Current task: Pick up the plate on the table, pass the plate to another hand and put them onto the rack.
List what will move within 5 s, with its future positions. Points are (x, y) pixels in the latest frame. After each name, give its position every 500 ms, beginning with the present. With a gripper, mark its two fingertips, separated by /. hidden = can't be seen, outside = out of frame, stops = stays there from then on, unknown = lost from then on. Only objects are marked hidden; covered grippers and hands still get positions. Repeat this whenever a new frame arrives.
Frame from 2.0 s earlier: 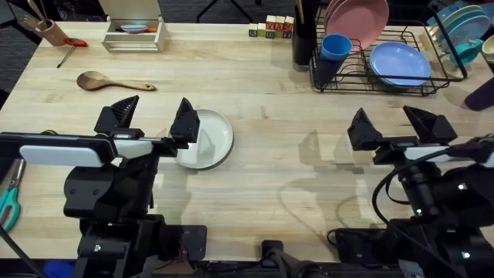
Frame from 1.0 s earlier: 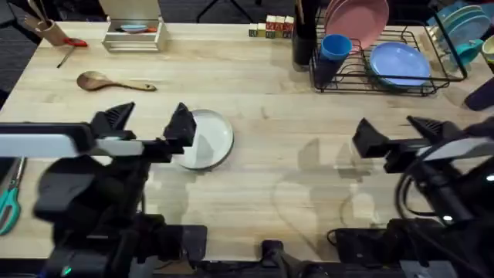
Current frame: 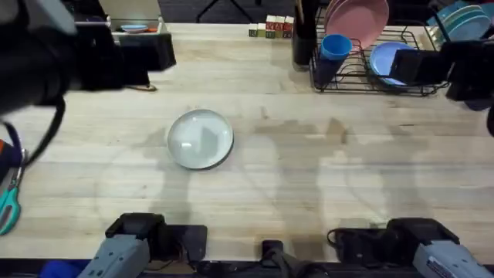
light grey plate: (200, 139) (200, 139) (200, 139) (200, 139) (200, 139) (200, 139) (200, 139) (200, 139) (199, 137) (197, 132) (194, 128)
robot's left gripper: (98, 49)/(156, 47) (103, 47)/(160, 45) (88, 80)/(144, 74) (108, 100)/(156, 94) (132, 122)/(171, 117) (143, 136)/(179, 132) (146, 137)/(180, 133) (160, 136)/(180, 133) (172, 133)/(172, 133) (172, 135)/(173, 135) (166, 117)/(166, 117)
robot's right gripper: (401, 54)/(457, 52) (402, 53)/(458, 50) (402, 53)/(458, 50) (402, 53)/(458, 50) (402, 53)/(458, 50) (402, 54)/(459, 50) (401, 54)/(459, 49) (401, 54)/(459, 49) (401, 54)/(459, 49) (402, 47)/(460, 42) (386, 49)/(438, 42)

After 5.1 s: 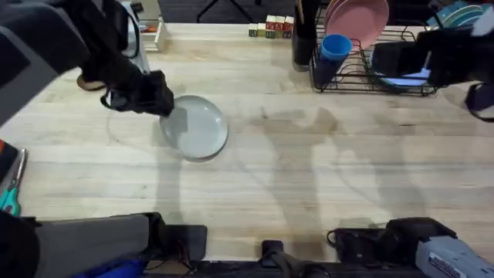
light grey plate: (194, 127) (196, 93) (218, 75) (232, 69) (234, 70) (234, 70) (233, 70) (234, 70) (267, 40) (322, 10) (381, 0)
robot's left gripper: (164, 111)/(164, 111) (166, 78)/(166, 78) (186, 56)/(186, 56) (200, 46)/(200, 46) (202, 45)/(203, 45) (203, 45)/(203, 45) (202, 45)/(202, 45) (198, 46)/(206, 43) (187, 51)/(219, 38) stops
robot's right gripper: (379, 48)/(429, 41) (333, 58)/(372, 46) (317, 37)/(352, 36) (287, 42)/(314, 60) (258, 53)/(285, 68) (256, 63)/(275, 72) (266, 68)/(266, 68) (266, 67)/(266, 67) (300, 36)/(300, 36) outside outside

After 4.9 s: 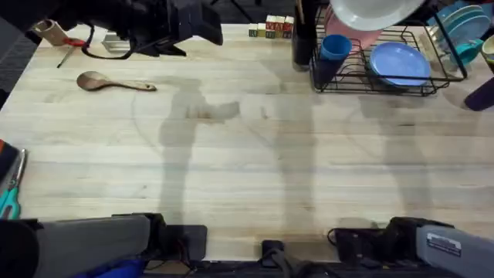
light grey plate: (376, 0) (400, 0) (406, 5) (396, 25) (386, 24) (371, 32) (363, 39) (360, 39) stops
robot's left gripper: (185, 51)/(218, 39) (185, 51)/(218, 39) (185, 51)/(218, 39) (185, 51)/(218, 39) (185, 51)/(218, 39) (185, 53)/(218, 40) (185, 53)/(218, 40) (185, 54)/(218, 40) (185, 56)/(218, 42) (180, 57)/(213, 44) (172, 56)/(207, 45)
robot's right gripper: outside outside outside outside outside (380, 1)/(380, 1) (371, 18)/(371, 18) (371, 28)/(376, 5) (372, 25)/outside (397, 14)/outside (412, 31)/(464, 23)

